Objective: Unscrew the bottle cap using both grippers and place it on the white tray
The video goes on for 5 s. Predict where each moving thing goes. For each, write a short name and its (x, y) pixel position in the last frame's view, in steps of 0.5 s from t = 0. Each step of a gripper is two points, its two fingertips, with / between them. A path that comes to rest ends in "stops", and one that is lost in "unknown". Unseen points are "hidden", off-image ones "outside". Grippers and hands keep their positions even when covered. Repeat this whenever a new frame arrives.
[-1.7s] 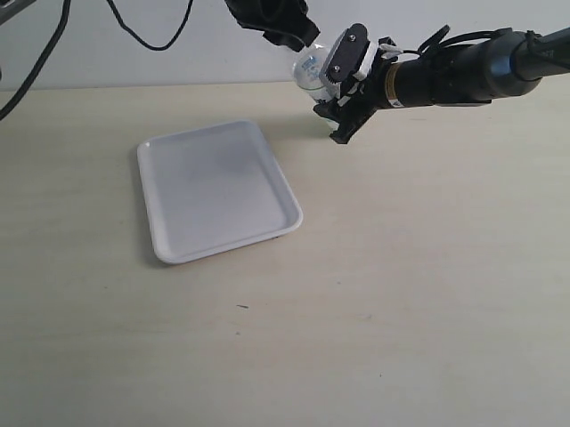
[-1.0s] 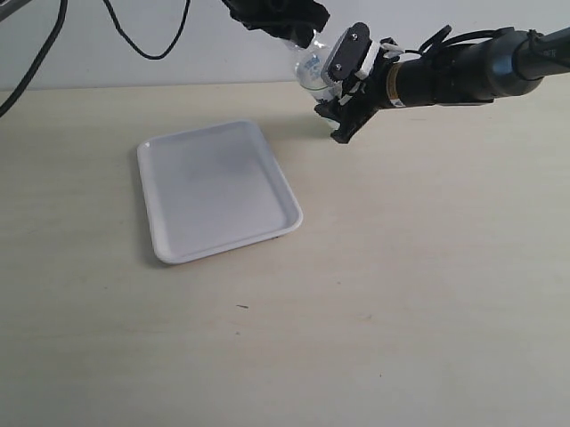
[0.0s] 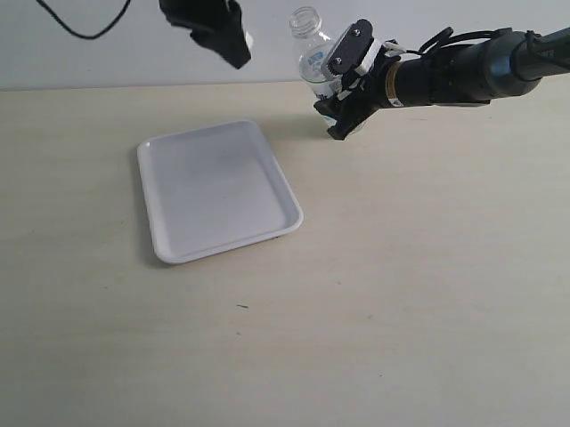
clear bottle with lime label: (328, 77) (328, 76) (328, 76) (328, 76) (328, 76) (332, 73) (341, 68) stops
white bottle cap: (242, 41) hidden hidden hidden hidden hidden (223, 172) stops
robot's left gripper: (227, 46)/(245, 66) (206, 134)/(218, 157) (217, 154)/(228, 177) (213, 162)/(225, 185) (212, 161)/(226, 189) (204, 128)/(228, 173) (188, 81)/(223, 122) (179, 75)/(217, 109) (182, 72)/(220, 106) stops
robot's right gripper: (318, 108)/(337, 78) (319, 108)/(338, 78) (319, 108)/(338, 78) (319, 108)/(338, 78) (319, 108)/(338, 78) (319, 105)/(340, 75) (322, 87)/(351, 72) (320, 86)/(351, 73) (311, 87)/(358, 69) (304, 85)/(354, 63) (300, 87)/(349, 65)

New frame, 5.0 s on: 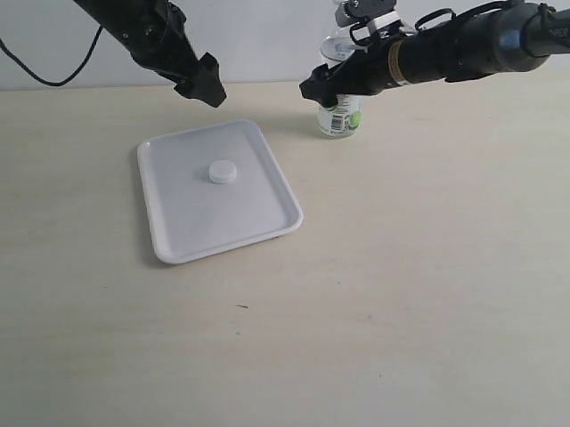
clear bottle with lime label: (342, 68) (342, 69) (342, 69) (342, 69) (342, 69) (336, 71) (333, 72) (339, 79) (337, 76) (334, 89) (332, 91)
robot's left gripper: (183, 69)/(221, 102) (181, 65)/(221, 95) (181, 64)/(221, 94) (181, 64)/(221, 94) (181, 62)/(222, 92) (181, 59)/(222, 90) (181, 59)/(222, 90) (186, 59)/(227, 87) stops
robot's right gripper: (300, 87)/(349, 65) (318, 82)/(365, 68) (317, 75)/(364, 64) (310, 81)/(356, 72) (311, 81)/(357, 67) (305, 88)/(342, 68) (310, 86)/(338, 73) (317, 94)/(345, 77) (313, 91)/(343, 74) (310, 111)/(338, 93) (299, 110)/(343, 82)

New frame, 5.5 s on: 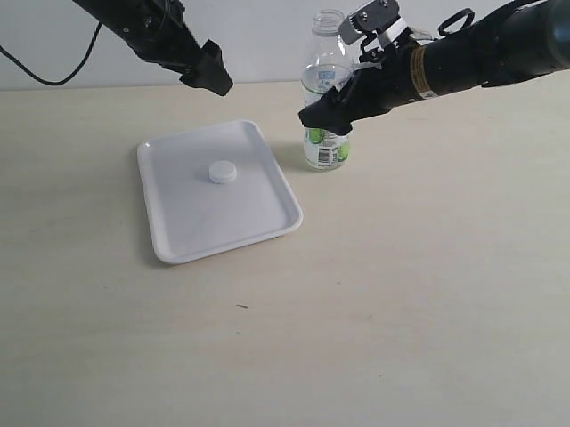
robot's left gripper: (188, 62)/(229, 90) (188, 62)/(229, 90) (188, 62)/(229, 90) (196, 80)/(234, 102) (148, 29)/(172, 14) (141, 15)/outside (154, 4)/(155, 2) (150, 9)/(150, 9) outside outside outside
robot's right gripper: (299, 119)/(337, 85) (317, 103)/(351, 76) (352, 83)/(378, 64) (452, 82)/(473, 81) (490, 103)/(509, 116) (497, 79)/(511, 111) (509, 83)/(509, 84) (526, 82)/(526, 82) outside outside outside

